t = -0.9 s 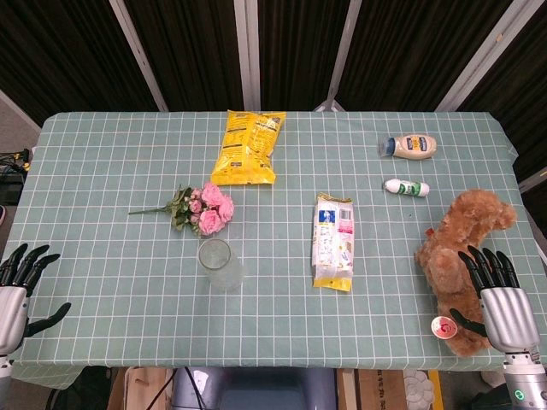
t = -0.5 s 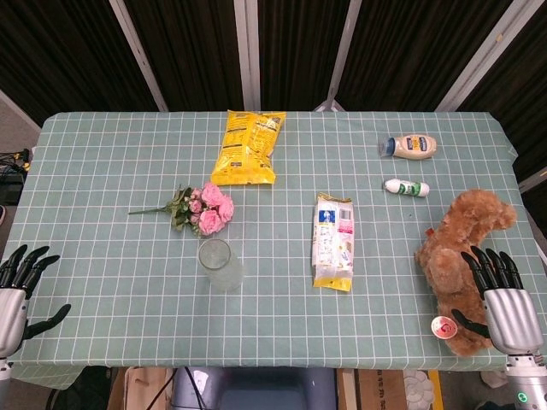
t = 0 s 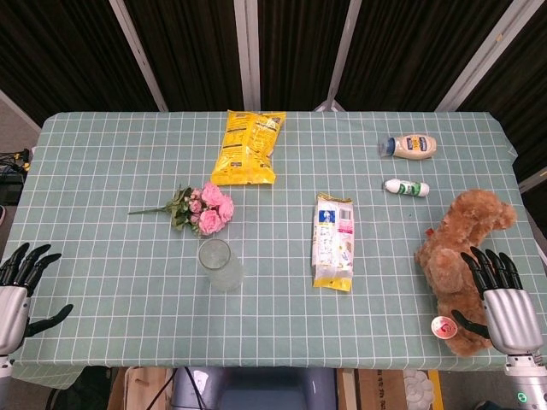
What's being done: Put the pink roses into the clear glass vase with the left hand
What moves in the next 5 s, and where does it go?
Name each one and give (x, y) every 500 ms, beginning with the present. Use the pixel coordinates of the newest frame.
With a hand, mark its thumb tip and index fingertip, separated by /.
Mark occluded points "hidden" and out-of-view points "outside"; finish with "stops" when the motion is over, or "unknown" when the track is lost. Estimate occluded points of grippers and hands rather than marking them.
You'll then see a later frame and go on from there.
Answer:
pink rose bouquet: (197, 209) (197, 209) (197, 209) (197, 209) (197, 209) (197, 209) (197, 209) (195, 209) (190, 208) (173, 194) (152, 180)
left robot hand: (73, 306)/(62, 255) (92, 279)/(89, 226) (121, 252)/(121, 202) (150, 238)/(153, 190) (167, 236)/(170, 189) (187, 227)/(191, 181) (191, 226)/(195, 184) (193, 224)/(196, 189) (189, 219)/(192, 192) (171, 210)/(172, 184) (156, 204)/(155, 183)
right robot hand: (452, 311)/(462, 254) (451, 309)/(462, 252) (456, 309)/(468, 251) (456, 308)/(468, 250) (459, 307)/(473, 249) (457, 306)/(469, 249) (455, 308)/(466, 250) (454, 309)/(463, 252) (454, 309)/(464, 251) stops

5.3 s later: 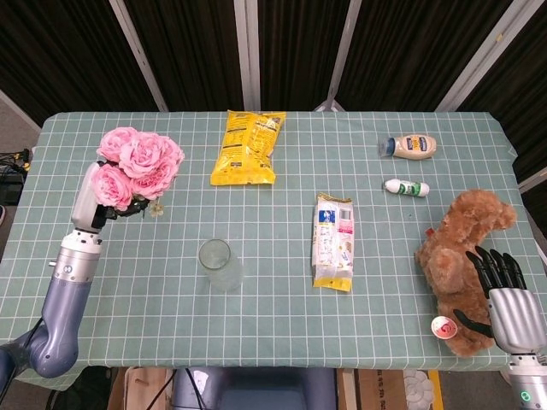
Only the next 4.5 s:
pink rose bouquet: (138, 173) (161, 179) (188, 189) (211, 208) (224, 225) (226, 235) (208, 230) (201, 239) (194, 242) (192, 238)
left robot hand: (149, 202)/(146, 185) (172, 219)/(173, 201) (198, 228)/(200, 212) (217, 242)/(219, 225) (225, 255)/(230, 234) (227, 262)/(237, 238) (224, 254)/(249, 231) (201, 269)/(225, 211) (176, 270)/(195, 203) (114, 285)/(122, 235)

